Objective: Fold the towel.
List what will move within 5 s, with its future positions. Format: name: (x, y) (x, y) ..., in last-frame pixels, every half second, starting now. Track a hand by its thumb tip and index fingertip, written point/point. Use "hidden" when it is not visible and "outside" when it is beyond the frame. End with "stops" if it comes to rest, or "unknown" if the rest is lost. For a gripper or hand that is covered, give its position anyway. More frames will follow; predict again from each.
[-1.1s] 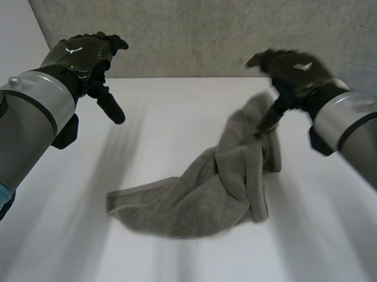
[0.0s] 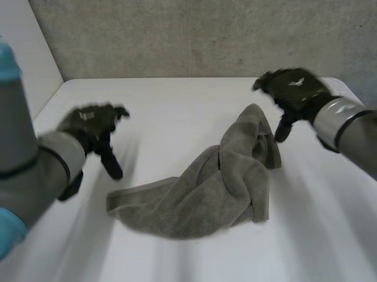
gray towel: (212, 184) (218, 183) (228, 191) (235, 198) (224, 184) (205, 164) (202, 161) (201, 162) (210, 165) (224, 170) (226, 171)
left robot hand: (118, 176)/(127, 114) (148, 210)/(157, 182) (148, 214)/(157, 190) (138, 213)/(149, 186) (126, 178)/(137, 155) (124, 142)/(133, 125) (135, 188)/(144, 168) (131, 201)/(142, 177) (125, 209)/(138, 173) (118, 218)/(135, 164) (127, 208)/(138, 189)
right robot hand: (279, 139)/(254, 88) (252, 138)/(234, 118) (282, 219)/(243, 193) (281, 233)/(236, 195) (227, 144)/(206, 113) (221, 141)/(205, 121) (252, 204)/(222, 166) (278, 192)/(252, 150) (310, 171)/(294, 143) (345, 157)/(338, 148) (348, 163)/(339, 155)

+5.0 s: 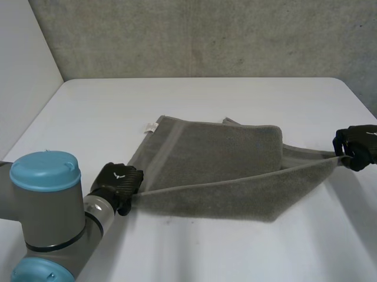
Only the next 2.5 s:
gray towel: (226, 171) (227, 101) (219, 93) (216, 102) (222, 135) (229, 169)
left robot hand: (127, 208)/(138, 189) (50, 49)/(64, 33) (79, 49)/(88, 36) (99, 67)/(105, 56) (106, 110)/(112, 99) (112, 153)/(120, 143)
right robot hand: (348, 163)/(339, 155) outside outside (335, 61)/(325, 48) (338, 108)/(327, 96) (342, 154)/(329, 145)

